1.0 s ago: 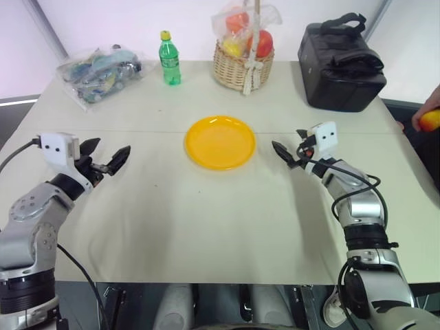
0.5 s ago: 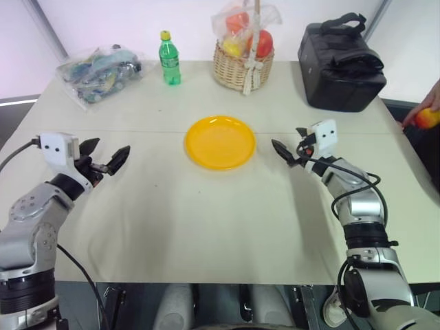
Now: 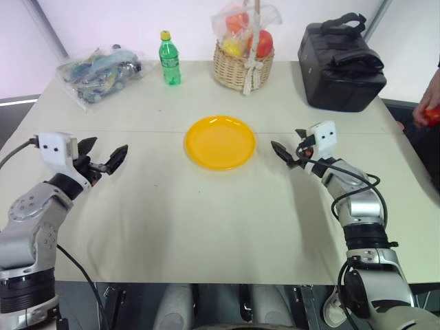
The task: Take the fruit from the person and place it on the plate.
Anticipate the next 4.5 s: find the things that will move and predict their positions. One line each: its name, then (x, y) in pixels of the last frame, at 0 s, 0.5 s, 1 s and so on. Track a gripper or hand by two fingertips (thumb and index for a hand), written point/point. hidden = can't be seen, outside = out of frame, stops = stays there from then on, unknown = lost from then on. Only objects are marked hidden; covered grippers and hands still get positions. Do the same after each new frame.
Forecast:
red-yellow pomegranate: (432, 116) (359, 90) (228, 64) (158, 96) (157, 91) (150, 89) (147, 91) (159, 103) (176, 116) (194, 129)
left gripper: (97, 137)/(128, 144) (95, 136)/(126, 143) (94, 134)/(125, 142) (94, 135)/(125, 143) (98, 83)/(133, 95) (128, 80)/(157, 93) (135, 83)/(164, 95) (140, 86)/(168, 98) (141, 83)/(169, 97) (142, 81)/(169, 95)
right gripper: (271, 141)/(295, 129) (271, 142)/(295, 130) (269, 143)/(291, 129) (264, 147)/(282, 127) (251, 137)/(267, 111) (245, 136)/(261, 111) (246, 137)/(264, 112) (247, 138)/(266, 114) (249, 139)/(269, 117) (251, 141)/(272, 120)
human hand: (428, 109)/(418, 126) (365, 79)/(350, 92) (228, 43)/(226, 54) (154, 80)/(160, 86) (153, 72)/(159, 80) (144, 69)/(154, 78) (151, 61)/(157, 83) outside outside outside

